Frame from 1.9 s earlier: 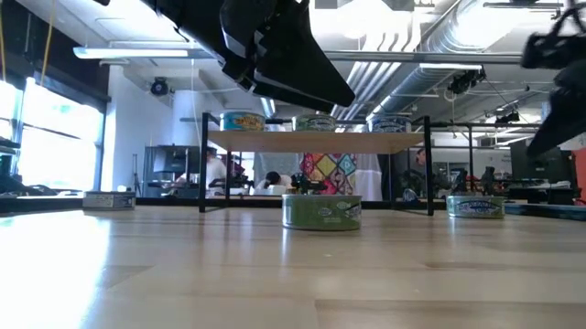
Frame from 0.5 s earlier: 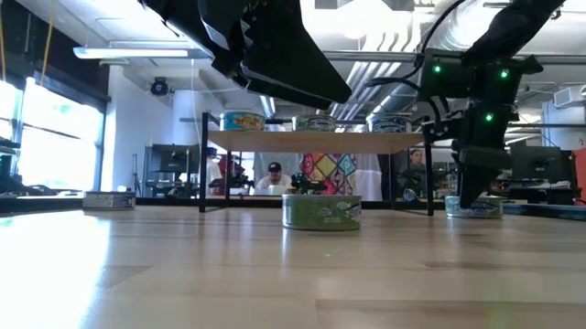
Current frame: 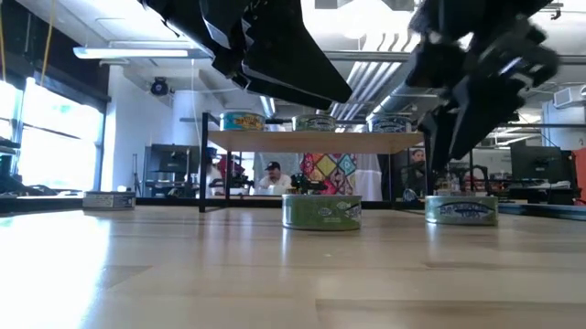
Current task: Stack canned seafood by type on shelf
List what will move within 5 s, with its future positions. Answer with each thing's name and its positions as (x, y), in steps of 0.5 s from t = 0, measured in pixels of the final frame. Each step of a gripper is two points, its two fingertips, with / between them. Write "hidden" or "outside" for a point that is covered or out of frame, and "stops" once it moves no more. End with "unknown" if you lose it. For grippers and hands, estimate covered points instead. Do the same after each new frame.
green albacore tuna can: (461, 210) (459, 210) (440, 212) (401, 217) (388, 219) (383, 219) (379, 207) (377, 178) (369, 128) (360, 78) (336, 54)
robot's left gripper: (330, 104)/(347, 98) (330, 103)/(347, 96) (326, 87)/(334, 91) (347, 125)/(333, 143) (350, 184)/(332, 204) (351, 219)/(349, 220) (368, 185)/(368, 185) (393, 153)/(393, 153) (398, 135)/(398, 135) (287, 116)/(287, 116) (266, 137)/(266, 137)
robot's right gripper: (453, 159)/(436, 170) (467, 176)/(454, 165) (451, 210)/(450, 210) (411, 197)/(411, 197) (415, 18)/(415, 18) outside (471, 27)/(442, 38) (452, 189)/(403, 153) (426, 199)/(400, 175) (429, 125)/(416, 122) (339, 47)/(338, 40)

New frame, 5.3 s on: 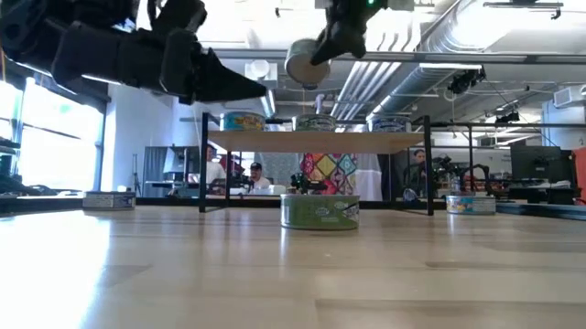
green albacore tuna can: (308, 62) (309, 80) (311, 97) (312, 114) (310, 122) stops
robot's left gripper: (266, 92)/(266, 92) (228, 47)/(228, 47) (221, 38)/(221, 38) (219, 38)/(219, 38) (218, 43)/(218, 43) (217, 47)/(217, 47) (214, 50)/(214, 50) (220, 55)/(220, 55) (224, 29)/(224, 29) outside outside
robot's right gripper: (315, 61)/(315, 54) (317, 103)/(317, 97) (318, 111)/(317, 105) (317, 113)/(318, 104) (314, 113)/(314, 105) (322, 80)/(322, 74) (504, 79)/(480, 95) outside/(576, 146) (459, 211)/(433, 207) (440, 211)/(430, 208) (424, 188)/(417, 188)

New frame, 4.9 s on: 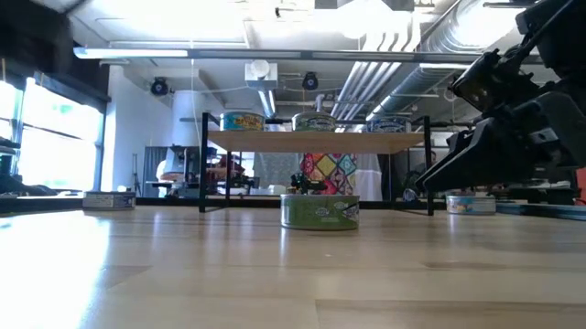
dark blue albacore tuna can: hidden (60, 207) (151, 211) (179, 212) (197, 213) (197, 213) (214, 214) (227, 202) (233, 189) (224, 181) (237, 169)
robot's left gripper: outside (169, 169)/(169, 169) (140, 150)/(137, 150) (155, 204)/(142, 212) (208, 161)/(208, 161) (175, 179)/(165, 182) (188, 210)/(187, 211) (226, 165)/(226, 165) (238, 157)/(238, 157) (232, 146)/(232, 146) (180, 140)/(180, 140)
robot's right gripper: (424, 188)/(417, 188) (421, 182)/(415, 183) (414, 173)/(410, 176) (413, 169)/(408, 172) (352, 41)/(343, 49) (328, 94)/(318, 97) (341, 98)/(322, 98) (330, 107)/(312, 102) (288, 161)/(271, 139) (246, 203)/(235, 175) (259, 184)/(255, 172)

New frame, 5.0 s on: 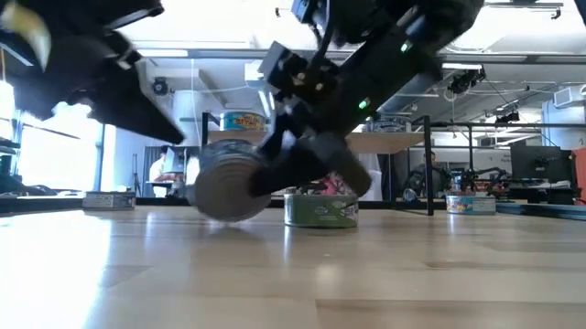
dark blue albacore tuna can: (229, 180) (346, 22) (367, 95) (375, 118) (376, 121) stops
robot's left gripper: (185, 138)/(185, 138) (168, 134)/(168, 134) (176, 126)/(176, 126) (177, 125)/(177, 125) (180, 124)/(180, 124) (181, 124)/(181, 124) (185, 125)/(185, 125) (227, 149)/(227, 149) (277, 154)/(277, 154) (268, 141)/(268, 141) (151, 103)/(151, 103)
robot's right gripper: (252, 187)/(248, 174) (354, 28)/(356, 22) (376, 93)/(377, 88) (385, 117)/(385, 111) (391, 121)/(389, 111) (370, 81)/(372, 80) (367, 31)/(355, 47) (419, 47)/(397, 64) (398, 58)/(385, 74) stops

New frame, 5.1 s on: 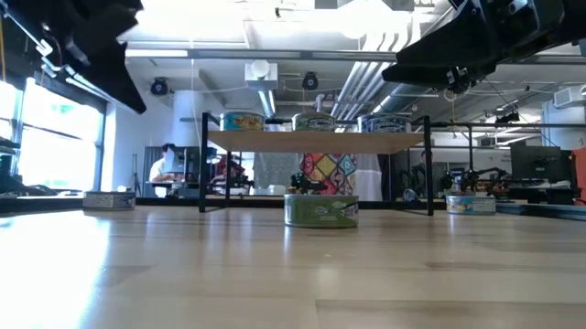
green tuna can: (321, 211) (321, 211) (321, 211) (321, 211) (315, 211) (310, 210) stops
teal yellowfin tuna can: hidden hidden hidden hidden hidden (377, 215) (389, 216) (415, 219) (362, 217) (275, 213) (267, 213)
robot's left gripper: (146, 109)/(146, 109) (170, 134)/(171, 134) (224, 159)/(225, 159) (231, 159)/(232, 160) (290, 130)/(291, 130) (329, 213)/(329, 213) (337, 201)/(338, 201) (321, 144)/(322, 143) (358, 193)/(358, 192) (298, 127)/(299, 126) (230, 193)/(223, 197)
robot's right gripper: (396, 61)/(384, 75) (422, 94)/(402, 108) outside outside (463, 138)/(463, 138) (405, 178)/(405, 178) (413, 196)/(413, 196) (403, 171)/(403, 171) (433, 217)/(433, 217) (384, 170)/(384, 170) (377, 171)/(377, 171)

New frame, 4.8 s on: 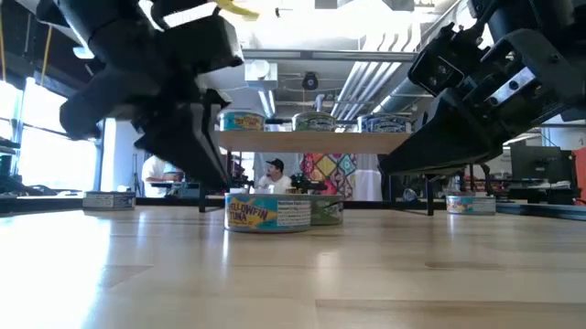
teal yellowfin tuna can: (267, 213) (267, 213) (285, 214) (260, 181) (255, 118) (250, 52) (250, 70) (251, 106) (250, 120) stops
robot's left gripper: (226, 186)/(225, 187) (254, 179)/(238, 192) (244, 220)/(238, 225) (239, 171)/(239, 171) (254, 97)/(254, 97) (245, 14)/(245, 14) (257, 62)/(257, 62) (252, 100)/(252, 100) (251, 109)/(251, 109) (248, 111)/(247, 111) (256, 106)/(255, 108)
robot's right gripper: (380, 171)/(380, 171) (374, 175)/(374, 175) (373, 177)/(373, 177) (372, 176)/(372, 176) (373, 181)/(373, 181) (375, 184)/(375, 184) stops

